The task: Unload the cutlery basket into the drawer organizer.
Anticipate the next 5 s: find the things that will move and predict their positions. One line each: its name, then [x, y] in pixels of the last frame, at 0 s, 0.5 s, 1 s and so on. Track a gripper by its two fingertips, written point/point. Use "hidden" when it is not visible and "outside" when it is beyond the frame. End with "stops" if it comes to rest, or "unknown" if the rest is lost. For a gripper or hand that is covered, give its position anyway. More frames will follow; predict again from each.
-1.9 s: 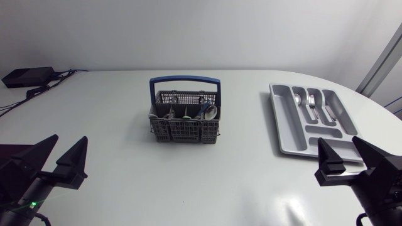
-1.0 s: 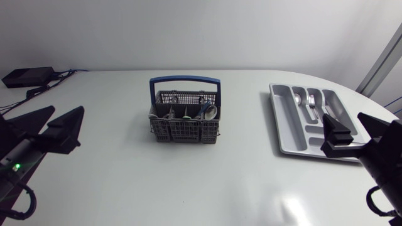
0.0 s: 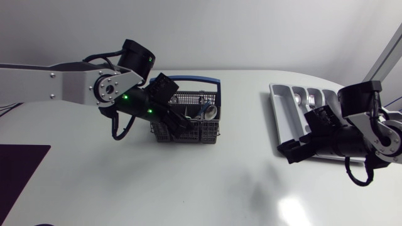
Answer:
metal spoon: [210, 121] [210, 121] [210, 119] [207, 95] [211, 94] [222, 116] [229, 124] [234, 131] [237, 144] [254, 148] [288, 124]
robot's left gripper: [181, 116]/[196, 130] [202, 105]/[214, 118] [214, 107]/[216, 109] [210, 85]/[211, 86] [212, 70]/[213, 70] [233, 109]/[233, 109] [242, 117]/[243, 117] [242, 120]/[242, 121] [235, 115]/[243, 122] [212, 80]/[230, 92] [186, 70]/[207, 83]
robot's right gripper: [277, 150]/[302, 141] [271, 155]/[292, 145] [269, 156]/[290, 145] [268, 151]/[289, 138] [267, 143]/[288, 125] [234, 155]/[250, 129] [230, 148]/[236, 135] [230, 145]/[231, 143] [233, 158]/[233, 158] [250, 160]/[250, 160] [286, 134]/[286, 134]

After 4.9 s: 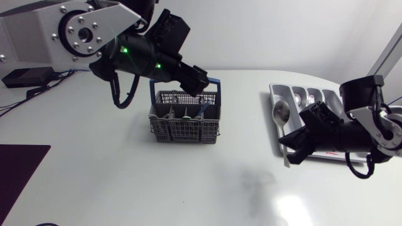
metal spoon: [283, 131] [310, 97] [310, 91] [307, 98] [303, 106] stops
blue chopstick: [203, 116] [203, 116] [203, 116] [203, 116] [203, 116] [203, 116] [203, 116] hidden hidden hidden [190, 86]
blue chopstick: [201, 115] [201, 115] [201, 115] [201, 115] [201, 115] [201, 115] [201, 115] hidden hidden hidden [188, 87]
robot's left gripper: [190, 71]/[211, 84] [183, 79]/[204, 91] [183, 85]/[202, 98] [184, 89]/[203, 102] [187, 92]/[207, 107] [195, 85]/[215, 102] [194, 94]/[210, 112] [200, 97]/[211, 109] [207, 103]/[209, 105] [207, 102]/[207, 103] [196, 65]/[196, 66]
robot's right gripper: [277, 144]/[277, 144] [307, 107]/[307, 107] [310, 97]/[310, 97] [305, 107]/[305, 107] [300, 106]/[315, 105] [293, 108]/[315, 107] [285, 128]/[308, 124] [282, 133]/[304, 127] [280, 134]/[303, 128] [278, 134]/[301, 127] [271, 134]/[294, 126]

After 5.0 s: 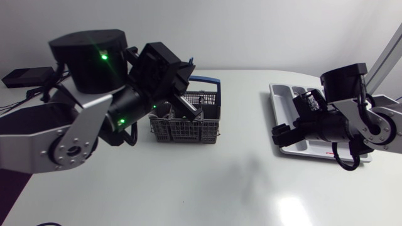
blue chopstick: [190, 86] [203, 94] [212, 106] [215, 112] [214, 114] [236, 116] [272, 112] [291, 110] [291, 129] stops
blue chopstick: [188, 87] [200, 97] [204, 114] [205, 136] [205, 161] [205, 171] stops
robot's left gripper: [196, 65]/[196, 66] [210, 78]/[210, 79] [221, 92]/[221, 92] [221, 92]/[221, 92] [221, 96]/[221, 96] [212, 56]/[229, 61] [177, 78]/[197, 87] [160, 114]/[178, 128] [147, 137]/[161, 157] [150, 159]/[157, 188] [160, 160]/[166, 189]
robot's right gripper: [271, 134]/[294, 126] [250, 132]/[269, 120] [217, 134]/[232, 117] [210, 139]/[222, 126] [212, 133]/[214, 131] [218, 144]/[219, 144] [280, 124]/[281, 124] [290, 121]/[290, 121] [280, 125]/[295, 124] [235, 145]/[254, 134] [215, 172]/[230, 157]

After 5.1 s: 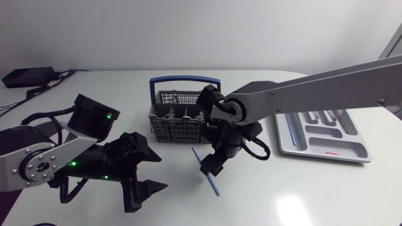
blue chopstick: [206, 171] [206, 171] [207, 170] [217, 186] [262, 146] [291, 120] [284, 128] [282, 130] stops
light green plastic spoon: [188, 124] hidden hidden [188, 124] [188, 124] [188, 124] [188, 124] [188, 124] [188, 124] [188, 124] [189, 115]
robot's left gripper: [161, 160]/[167, 189] [165, 162]/[171, 189] [165, 163]/[171, 190] [165, 162]/[171, 189] [165, 162]/[171, 189] [166, 160]/[172, 187] [166, 133]/[176, 158] [171, 110]/[177, 133] [182, 107]/[184, 123] [189, 108]/[189, 117] [191, 113]/[191, 114]
robot's right gripper: [213, 173]/[228, 159] [206, 178]/[216, 168] [207, 174]/[210, 171] [218, 188]/[218, 187] [264, 145]/[265, 145] [290, 120]/[290, 120] [284, 126]/[290, 127] [277, 124]/[297, 125] [252, 136]/[272, 131] [236, 142]/[257, 132] [236, 146]/[256, 135]

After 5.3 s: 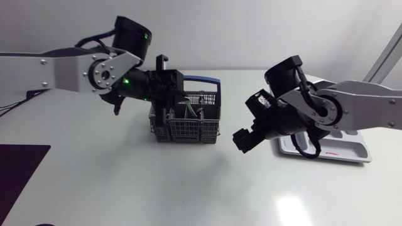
light green plastic spoon: [190, 108] [194, 117] [198, 125] [203, 131] [207, 135] [214, 139] [255, 140] [306, 148] [324, 149] [331, 148] [331, 148]
robot's left gripper: [189, 99]/[189, 99] [180, 90]/[181, 91] [192, 118]/[192, 118] [198, 123]/[198, 123] [198, 125]/[198, 125] [196, 117]/[206, 121] [184, 84]/[206, 96] [186, 86]/[207, 105] [185, 92]/[204, 112] [183, 90]/[201, 111] [182, 88]/[200, 110]
robot's right gripper: [233, 143]/[253, 130] [231, 141]/[252, 123] [205, 141]/[226, 116] [202, 144]/[217, 124] [205, 138]/[209, 134] [205, 142]/[206, 140] [248, 144]/[249, 142] [299, 153]/[299, 152] [324, 147]/[325, 145] [329, 150]/[329, 148] [337, 150]/[340, 134]

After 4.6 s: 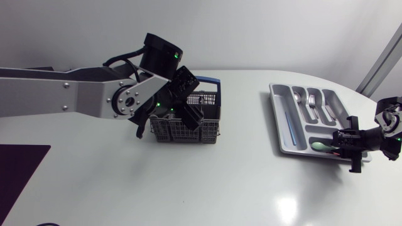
gray cutlery basket with blue handle: [185, 114] [185, 114] [185, 114] [185, 114] [185, 114] [185, 114] [182, 115] [181, 115] [176, 115] stops
robot's left gripper: [182, 91]/[200, 112] [184, 93]/[201, 114] [195, 96]/[211, 115] [196, 104]/[209, 120] [196, 105]/[207, 117] [192, 106]/[203, 117] [186, 106]/[196, 116] [180, 105]/[189, 114] [173, 108]/[178, 113] [174, 110]/[174, 110] [172, 104]/[172, 105]
robot's right gripper: [331, 151]/[330, 147] [336, 151]/[340, 133] [305, 153]/[315, 132] [266, 160]/[277, 139] [251, 167]/[262, 146] [239, 170]/[251, 149] [237, 171]/[249, 150] [235, 171]/[246, 150] [233, 172]/[244, 151] [227, 173]/[239, 151] [216, 170]/[228, 148]

